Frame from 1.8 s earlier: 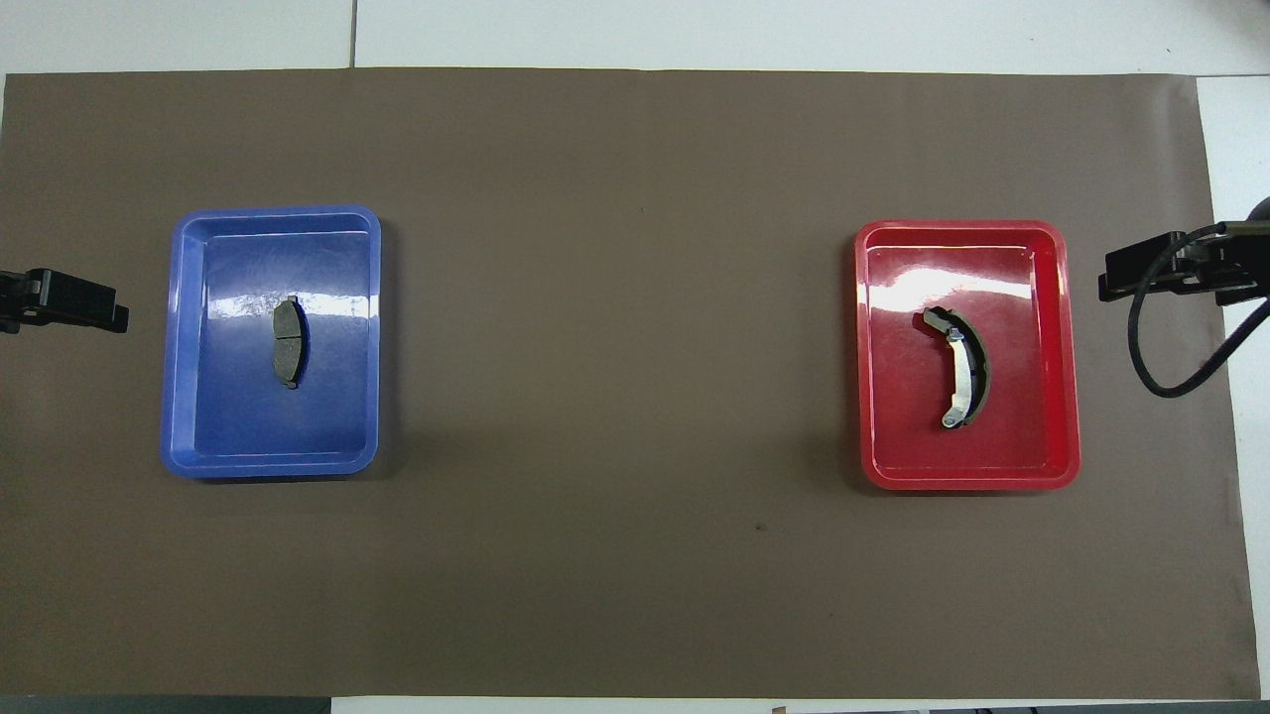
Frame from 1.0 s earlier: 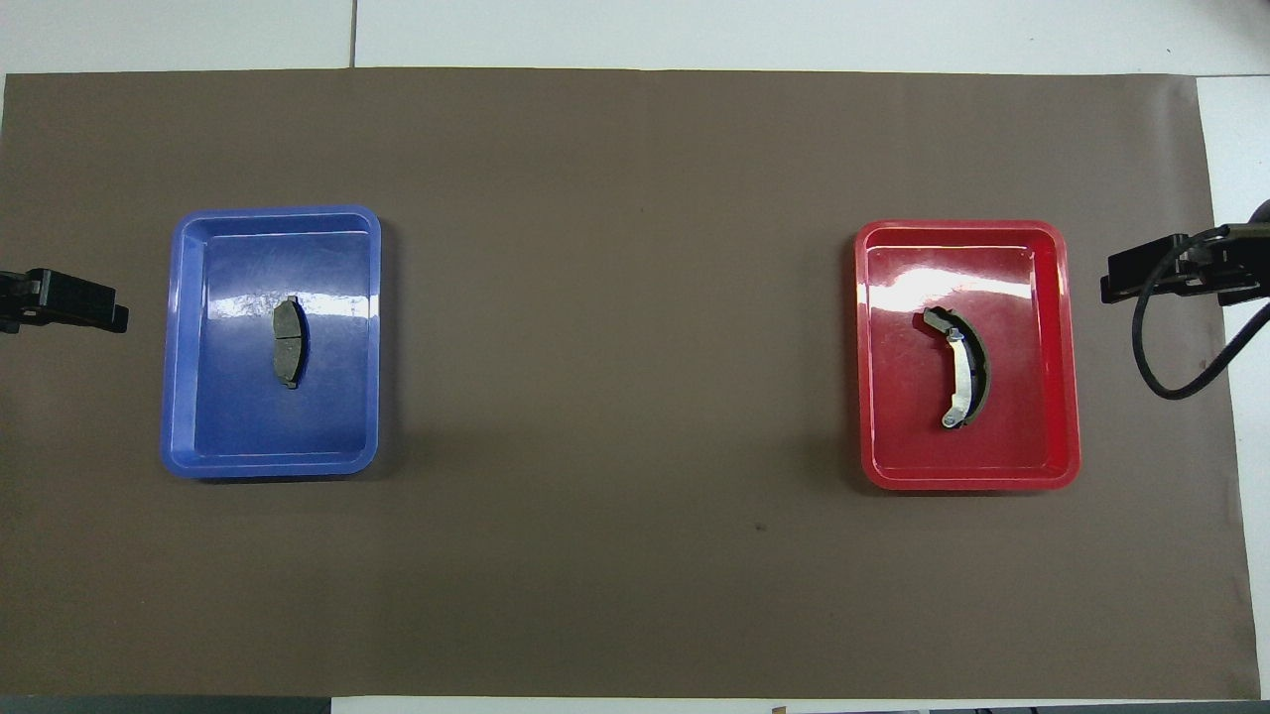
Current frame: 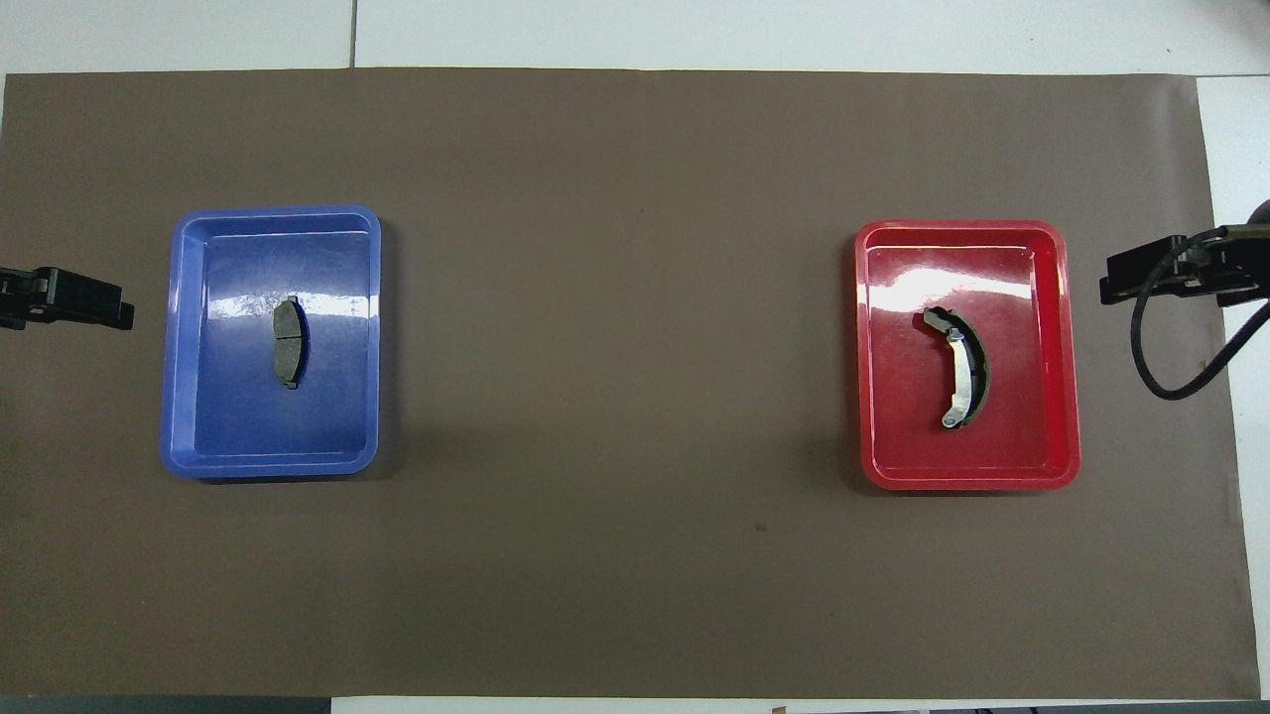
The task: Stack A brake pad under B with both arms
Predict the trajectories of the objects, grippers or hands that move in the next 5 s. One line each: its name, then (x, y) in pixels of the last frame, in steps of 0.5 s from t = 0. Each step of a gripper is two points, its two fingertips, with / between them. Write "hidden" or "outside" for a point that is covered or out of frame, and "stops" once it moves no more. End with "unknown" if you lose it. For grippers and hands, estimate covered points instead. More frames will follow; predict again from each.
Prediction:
small dark brake pad: (288, 341) (288, 341) (288, 341) (288, 341) (288, 341) (286, 339) (312, 316) (440, 322) (558, 351) (583, 359) (582, 359)
robot's left gripper: (116, 316)/(17, 318) (189, 307)/(99, 306) (284, 318)/(207, 321) (318, 329)/(248, 332) (328, 336)/(263, 340) (299, 342)/(269, 342) (294, 314)/(265, 313) (457, 317)/(427, 316) (581, 347)/(553, 349) (596, 357)/(564, 359) (548, 328)/(477, 335)
robot's right gripper: (1224, 291)/(1112, 289) (1224, 291)/(1112, 289) (1224, 291)/(1112, 290) (1224, 291)/(1112, 290) (1224, 291)/(1112, 290) (1224, 291)/(1112, 290) (1224, 291)/(1112, 290) (1129, 317)/(1036, 316) (1032, 334)/(958, 337) (1010, 354)/(941, 362) (983, 360)/(952, 363)

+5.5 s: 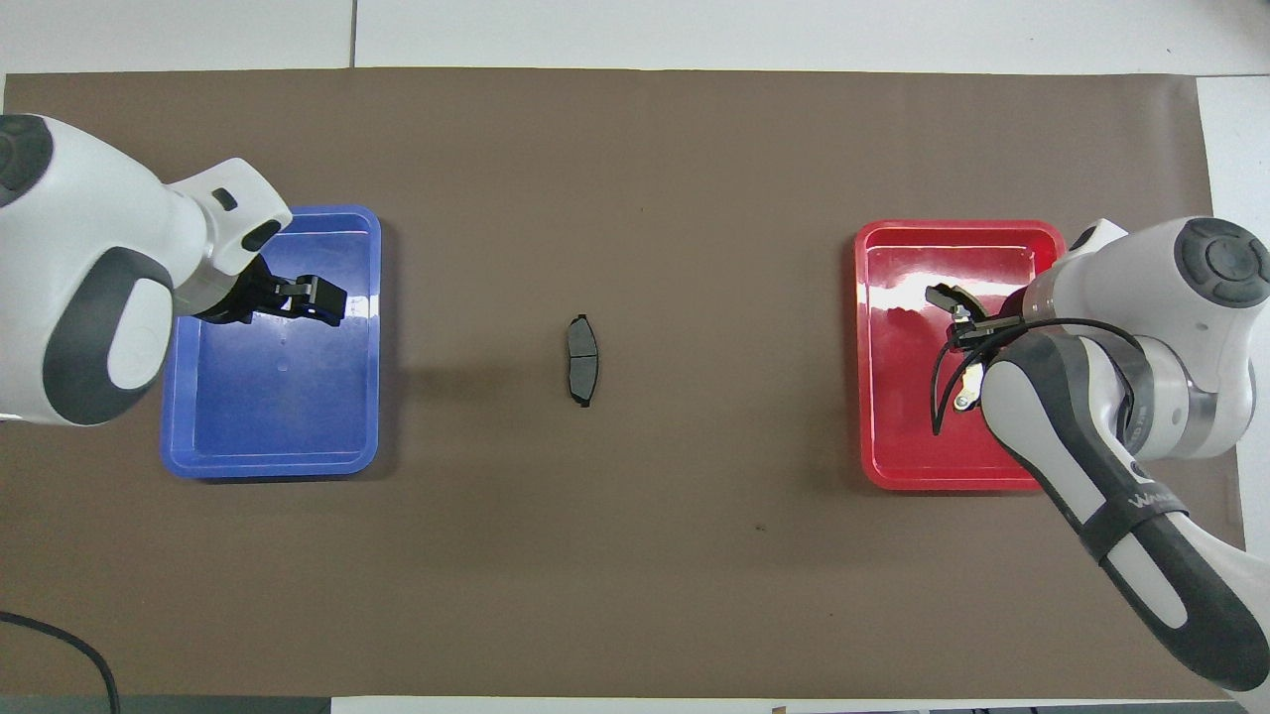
curved silver brake shoe: (966, 345) (790, 332) hidden hidden hidden hidden hidden hidden (587, 367) stops
robot's left gripper: (329, 312)/(249, 311) (174, 317)/(81, 317) (81, 319)/outside stops
robot's right gripper: (990, 338)/(958, 342) (819, 326)/(786, 331) (680, 336)/(647, 338) (630, 347)/(597, 348) (623, 357)/(592, 358) (617, 359)/(585, 362) (617, 359)/(586, 362) (631, 360)/(577, 366) (715, 303)/(638, 301) (935, 254)/(848, 238) (1100, 308)/(1000, 300)

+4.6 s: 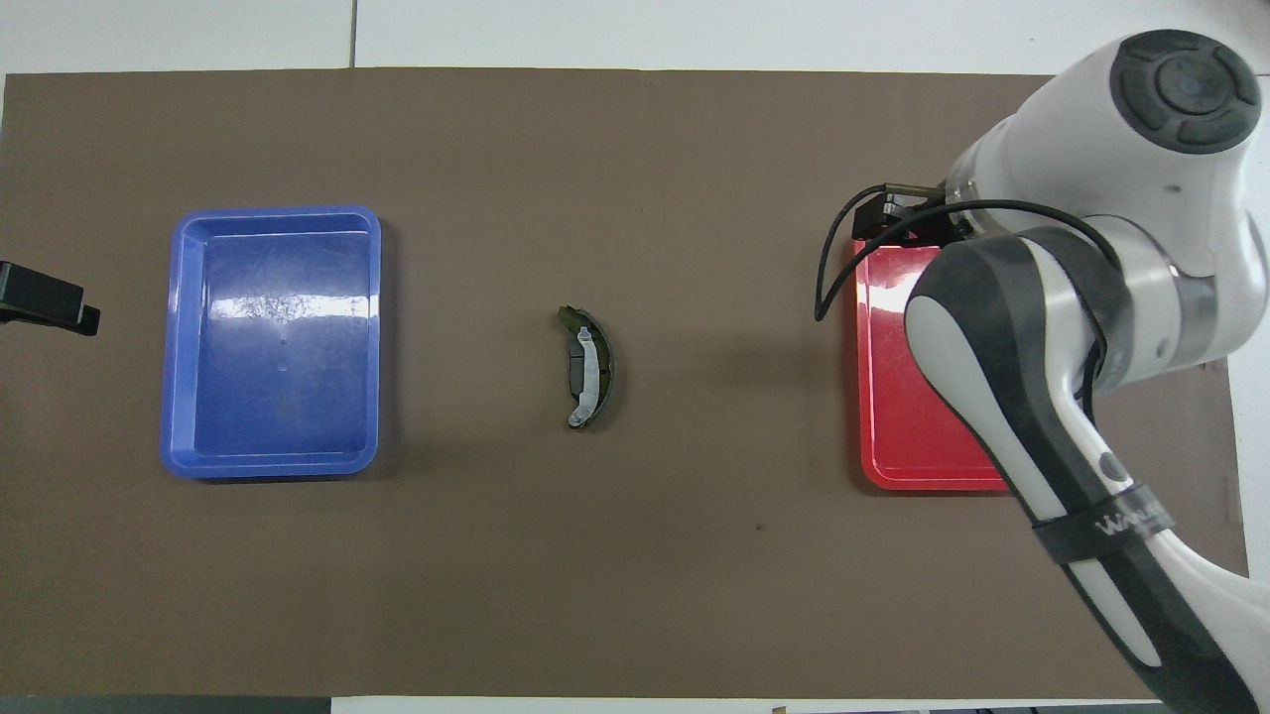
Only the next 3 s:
robot's right gripper: (963, 256)/(875, 242) (1122, 311)/(1021, 304) (1229, 293)/(1114, 290) stops

